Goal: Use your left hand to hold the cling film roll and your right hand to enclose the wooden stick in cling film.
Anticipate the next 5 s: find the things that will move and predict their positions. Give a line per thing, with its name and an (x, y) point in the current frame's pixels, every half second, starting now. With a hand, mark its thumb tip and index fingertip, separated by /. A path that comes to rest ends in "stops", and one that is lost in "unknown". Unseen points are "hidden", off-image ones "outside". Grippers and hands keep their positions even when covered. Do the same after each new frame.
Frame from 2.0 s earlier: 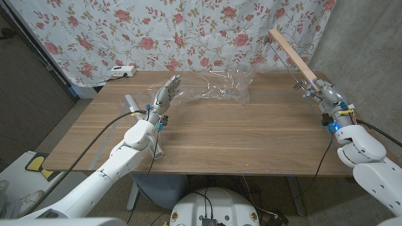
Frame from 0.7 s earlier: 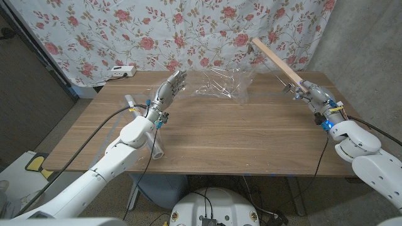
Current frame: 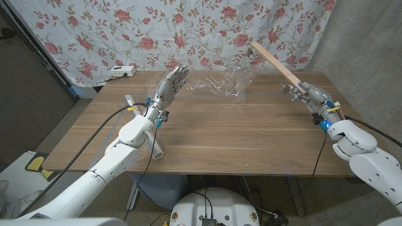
wooden stick: (280, 68) (280, 68) (279, 69) (278, 70) (277, 71) (276, 72) (274, 74) (271, 75) (270, 77) stops
left hand: (178, 71)/(184, 67) (182, 68)/(189, 62) (183, 68)/(190, 64) (184, 70)/(191, 66) (187, 73)/(194, 69) (189, 75)/(197, 70) (188, 77)/(193, 71) (186, 78)/(190, 72) (185, 78)/(189, 72) (181, 78)/(184, 72) (176, 79)/(179, 73)
right hand: (293, 100)/(283, 92) (293, 100)/(283, 92) (291, 101)/(282, 93) (291, 102)/(281, 94) (290, 103)/(280, 95) (290, 103)/(279, 95) (288, 104)/(277, 96) (286, 104)/(276, 97) (285, 105)/(275, 98) stops

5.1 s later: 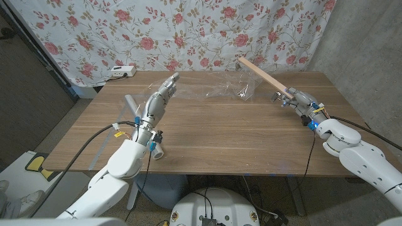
left hand: (175, 79)/(178, 73) (169, 81)/(171, 75) (159, 82)/(162, 76) (150, 83)/(152, 75) (146, 83)/(148, 75) (141, 83)/(143, 75) (138, 82)/(139, 73) (139, 80)/(139, 72) (141, 81)/(140, 74) (144, 83)/(142, 75) (147, 85)/(144, 77)

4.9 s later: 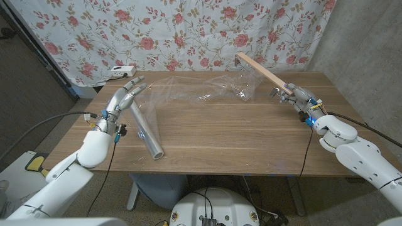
left hand: (146, 85)/(144, 77) (150, 87)/(146, 77) (151, 89)/(147, 77) (152, 91)/(147, 78) (152, 94)/(147, 80) (153, 99)/(149, 85) (153, 102)/(150, 83) (150, 100)/(148, 81) (147, 99)/(146, 79) (145, 97)/(144, 77) (142, 95)/(141, 76)

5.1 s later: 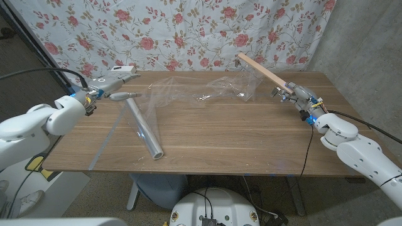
left hand: (141, 95)/(141, 75) (137, 96)/(137, 76) (132, 98)/(133, 78) (130, 103)/(134, 84) (128, 108)/(135, 89) (127, 112)/(136, 92) (127, 113)/(139, 94) (126, 113)/(138, 94) (123, 114)/(136, 95) (124, 117)/(136, 97) (125, 117)/(138, 99)

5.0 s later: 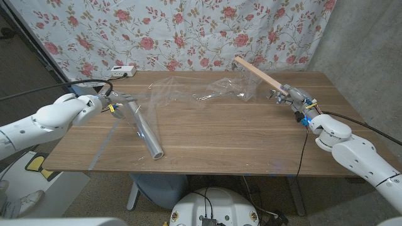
cling film roll: (143, 126) (143, 126) (143, 126) (143, 126) (143, 126) (143, 126) (144, 126) (148, 124) (154, 123) (159, 124) (163, 124)
left hand: (125, 117)/(138, 99) (127, 117)/(140, 99) (129, 117)/(143, 99) (130, 119)/(144, 102) (132, 122)/(145, 105) (134, 125)/(147, 109) (135, 127)/(148, 110) (137, 122)/(150, 107) (141, 122)/(152, 108) (145, 123)/(155, 107) (148, 122)/(158, 105)

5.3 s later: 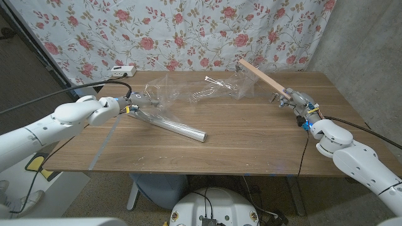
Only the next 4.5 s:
cling film roll: (166, 124) (165, 125) (165, 126) (164, 121) (164, 118) (164, 118) (162, 117) (161, 116) (160, 118) (167, 119)
left hand: (150, 122)/(159, 103) (147, 125)/(156, 108) (145, 127)/(151, 114) (146, 127)/(153, 113) (148, 126)/(156, 112) (148, 126)/(156, 111) (149, 126)/(155, 111) (149, 126)/(155, 111) (147, 128)/(154, 112) (154, 129)/(158, 113)

